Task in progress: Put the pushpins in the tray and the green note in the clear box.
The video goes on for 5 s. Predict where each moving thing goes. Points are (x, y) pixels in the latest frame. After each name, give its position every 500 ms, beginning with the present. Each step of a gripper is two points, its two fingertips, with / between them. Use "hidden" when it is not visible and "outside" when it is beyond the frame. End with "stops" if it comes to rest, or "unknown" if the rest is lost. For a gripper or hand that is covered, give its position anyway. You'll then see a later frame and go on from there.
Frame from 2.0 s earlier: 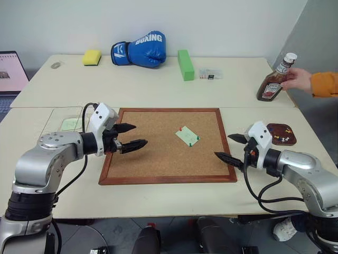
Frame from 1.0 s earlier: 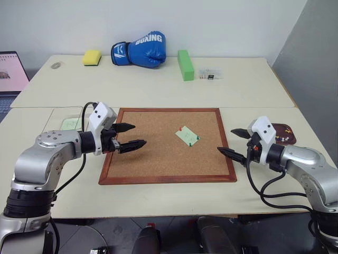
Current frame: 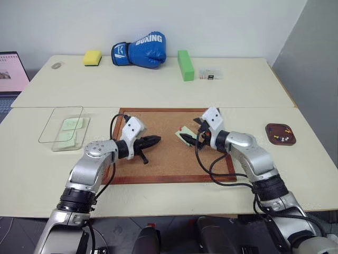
red pushpin: (180, 129) (177, 130) (175, 130) (175, 126) hidden hidden hidden hidden hidden (274, 126) (274, 126)
left gripper: (161, 137)/(161, 139) (160, 142)/(161, 144) stops
right gripper: (193, 120)/(179, 134) (181, 121)/(170, 132) (176, 125)/(172, 129) (174, 124)/(173, 126) (172, 115)/(171, 116) (250, 102)/(249, 103) (264, 115)/(262, 116) (271, 122)/(266, 124) (264, 116)/(250, 122) (239, 120)/(221, 131) (206, 125)/(192, 138)

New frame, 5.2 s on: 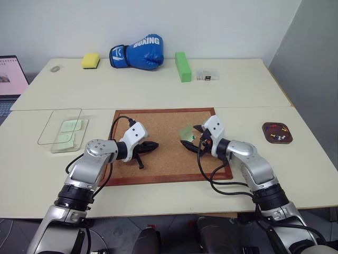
right gripper: (193, 126)/(180, 141) (193, 132)/(188, 137) (192, 134)/(191, 136) (193, 133)/(190, 136) (194, 133)/(190, 136) (193, 134)/(191, 136) (220, 124)/(218, 125) (265, 110)/(264, 111) (286, 117)/(284, 119) (278, 126)/(276, 127) (277, 126)/(271, 128)

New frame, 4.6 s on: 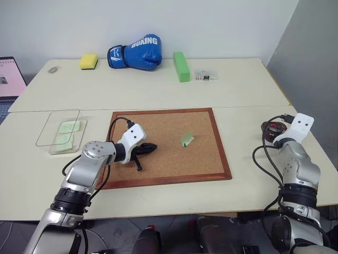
green paper note: (187, 139) (187, 139) (187, 139) (187, 139) (187, 139) (188, 139) (189, 139) (189, 136) (191, 132) (189, 130) (185, 128)
left gripper: (156, 146)/(157, 147) (156, 146)/(157, 147) (156, 146)/(157, 147) (156, 146)/(157, 147) (156, 146)/(157, 147) (156, 146)/(157, 148) (156, 147)/(156, 148) (157, 143)/(159, 146) (159, 139)/(162, 144) (165, 132)/(169, 140) (172, 129)/(175, 134)
right gripper: (276, 127)/(274, 128) (277, 126)/(270, 128) (283, 117)/(271, 116) (227, 131)/(219, 136) (204, 137)/(198, 143) (193, 140)/(190, 144) (182, 143)/(181, 146) (182, 140)/(181, 142) (183, 136)/(182, 138) (181, 135)/(180, 136) (176, 136)/(175, 137)

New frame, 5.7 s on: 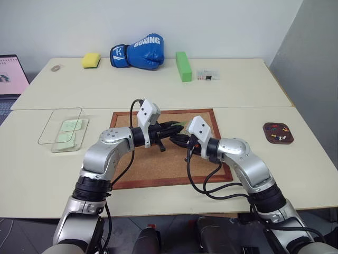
green paper note: (178, 126) (171, 129) (166, 135) (202, 137) (210, 140) (211, 142) (212, 143) (211, 142) (186, 121) (135, 101) hidden
left gripper: (181, 123)/(184, 127) (174, 129)/(174, 131) (170, 133)/(171, 134) (208, 132)/(208, 133) (215, 136)/(216, 137) (217, 138)/(217, 139) (218, 139)/(218, 140) (215, 139)/(216, 140) (190, 117)/(190, 119) (103, 100)/(104, 101) (52, 107)/(60, 107)
right gripper: (170, 137)/(169, 139) (168, 135)/(168, 137) (177, 123)/(176, 124) (276, 112)/(275, 113) (286, 120)/(284, 121) (282, 125)/(279, 126) (283, 129)/(273, 130) (292, 122)/(266, 124) (257, 113)/(237, 117) (187, 112)/(174, 130) (171, 109)/(159, 130)

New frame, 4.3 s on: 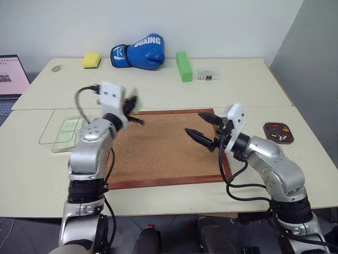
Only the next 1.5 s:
green paper note: (135, 101) hidden (76, 132) (76, 132)
left gripper: (136, 96)/(137, 97) (53, 106)/(54, 107) (50, 110)/(67, 107) (50, 110)/(77, 106)
right gripper: (198, 114)/(184, 129) (171, 110)/(160, 131) (171, 106)/(159, 127) (172, 104)/(160, 124)

